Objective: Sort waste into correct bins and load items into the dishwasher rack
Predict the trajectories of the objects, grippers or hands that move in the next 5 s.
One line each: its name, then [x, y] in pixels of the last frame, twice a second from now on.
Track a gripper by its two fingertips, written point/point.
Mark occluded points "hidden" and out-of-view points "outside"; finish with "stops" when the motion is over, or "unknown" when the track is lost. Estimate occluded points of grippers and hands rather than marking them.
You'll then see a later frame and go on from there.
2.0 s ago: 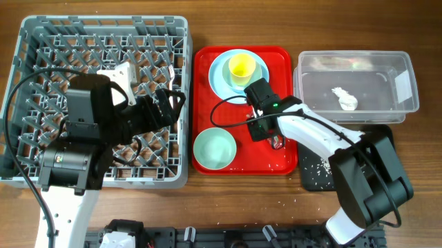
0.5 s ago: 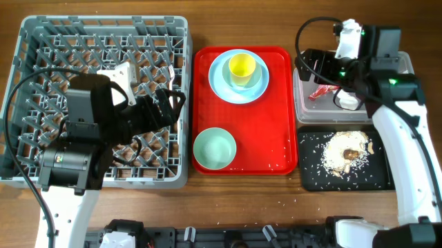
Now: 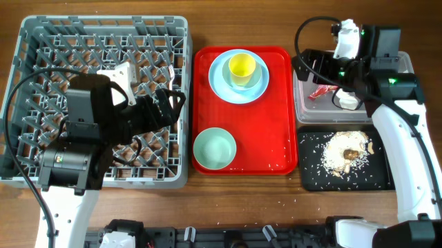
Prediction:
yellow cup: [242, 69] [242, 69] [242, 69] [243, 68] [244, 65] [243, 68] [238, 85] [233, 100] stops
light blue bowl: [242, 73] [242, 73] [242, 73] [242, 72] [243, 72] [243, 75] [241, 91] [240, 106] stops
light blue plate: [238, 76] [238, 76] [238, 76] [238, 76] [238, 76] [238, 80] [237, 97] [236, 113] stops
robot's right gripper: [293, 60]/[323, 63] [243, 95]/[244, 95] [228, 96]/[228, 96] [234, 89]/[234, 89] [232, 94]/[232, 94] [234, 99]/[234, 99] [241, 119]/[241, 119] [233, 136]/[234, 136] [253, 94]/[267, 94] [273, 73]/[306, 77] [297, 65]/[333, 68]

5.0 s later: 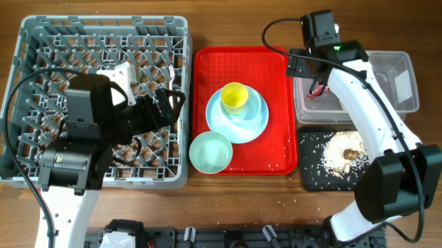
mint green bowl: [211, 152] [211, 152] [211, 152] [212, 153] [211, 152] [211, 152] [211, 151] [207, 138] [191, 140] [180, 134] [169, 130]
robot's left gripper: [151, 104]/[182, 95] [151, 92]/[181, 84] [195, 152]/[196, 152] [225, 144]/[233, 145] [231, 154]/[239, 157] [227, 158]/[231, 160] [229, 160]/[229, 160] [230, 144]/[230, 144] [180, 137]/[180, 137] [164, 122]/[164, 122] [150, 119]/[150, 119]

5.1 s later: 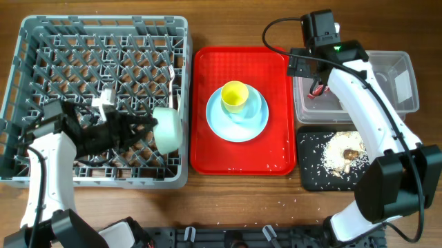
mint green bowl: [167, 130] [166, 136] [158, 147] [158, 148] [158, 148] [158, 148] [158, 148] [158, 148] [154, 153] stops
robot's left gripper: [156, 122]/[156, 122] [156, 128]/[156, 128] [126, 133]/[132, 125] [150, 138]/[151, 138] [160, 138]/[160, 138] [163, 148]/[163, 148] [149, 138]/[149, 138] [164, 144]/[164, 144] [149, 151]/[150, 151] [164, 127]/[180, 124] [174, 128]/[181, 126]

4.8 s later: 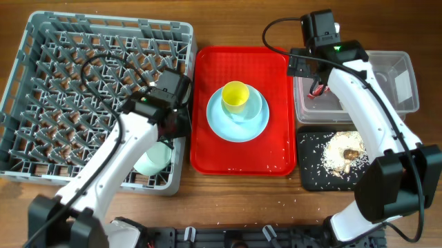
yellow cup: [235, 96] [235, 96] [235, 96] [235, 96] [236, 97] [237, 98] [239, 97] [236, 84] [190, 58] [155, 60] [160, 63]
robot's left gripper: [169, 130]/[181, 128] [177, 121]/[184, 119] [180, 114]/[183, 113] [183, 92]/[189, 91] [240, 86]/[247, 87] [248, 90]/[253, 91] [244, 99]/[246, 99] [254, 79]/[254, 79] [171, 36]/[171, 36] [133, 53]/[133, 53] [146, 53]/[146, 53]

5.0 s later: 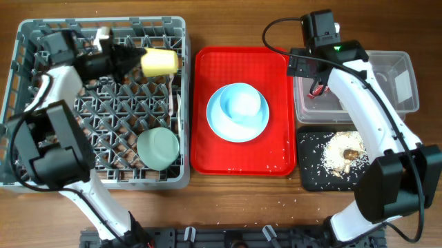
yellow cup: [160, 63] [153, 72] [150, 72] hidden hidden [148, 74] stops
robot's left gripper: [146, 53]/[146, 53] [142, 59]/[142, 59] [134, 66]/[138, 48] [145, 66]/[160, 56] [226, 99]/[257, 104] [243, 99]/[271, 104] [247, 104]/[265, 108] [239, 104]/[269, 110] [238, 94]/[256, 97] [154, 55]/[154, 55] [145, 71]/[145, 71]

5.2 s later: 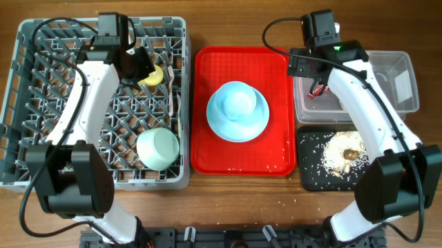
light blue bowl: [235, 101] [235, 101] [235, 101] [235, 101] [235, 101] [235, 101] [235, 101] [235, 101] [235, 100] [231, 101] [212, 129]
robot's left gripper: [144, 70]/[144, 70] [154, 72]/[154, 72] [140, 64]/[144, 63] [137, 53]/[137, 53] [143, 62]/[143, 62] [141, 47]/[142, 47] [244, 100]/[250, 101] [249, 105]/[259, 108] [250, 108]/[250, 108] [245, 88]/[245, 88] [179, 83]/[180, 81]

